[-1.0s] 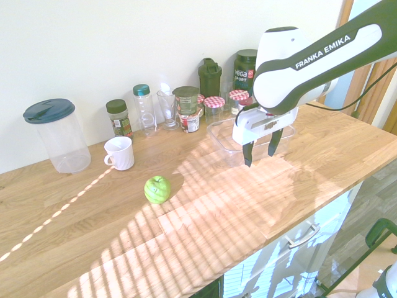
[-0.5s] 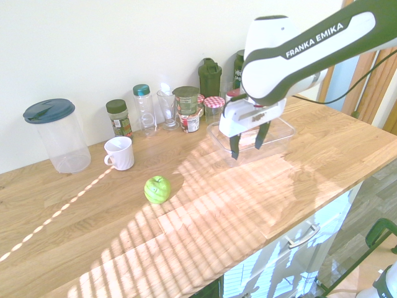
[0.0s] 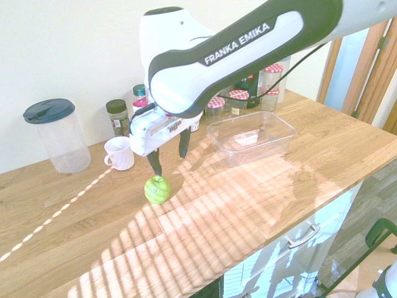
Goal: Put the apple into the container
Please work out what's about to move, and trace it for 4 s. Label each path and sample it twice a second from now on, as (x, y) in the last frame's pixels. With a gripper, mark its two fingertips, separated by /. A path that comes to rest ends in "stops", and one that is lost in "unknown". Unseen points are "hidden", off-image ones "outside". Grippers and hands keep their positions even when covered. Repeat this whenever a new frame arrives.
green apple: (158, 190) (158, 190) (162, 181) (174, 158) (185, 135) (208, 124) (245, 127) (257, 134) (258, 137)
robot gripper: (159, 175)/(182, 157) (154, 189)/(175, 169) (155, 189)/(175, 169) (166, 168)/(187, 151) (177, 146)/(198, 133) (200, 135)/(221, 125) (236, 136)/(256, 128) (249, 143)/(268, 136) (248, 143)/(269, 136)

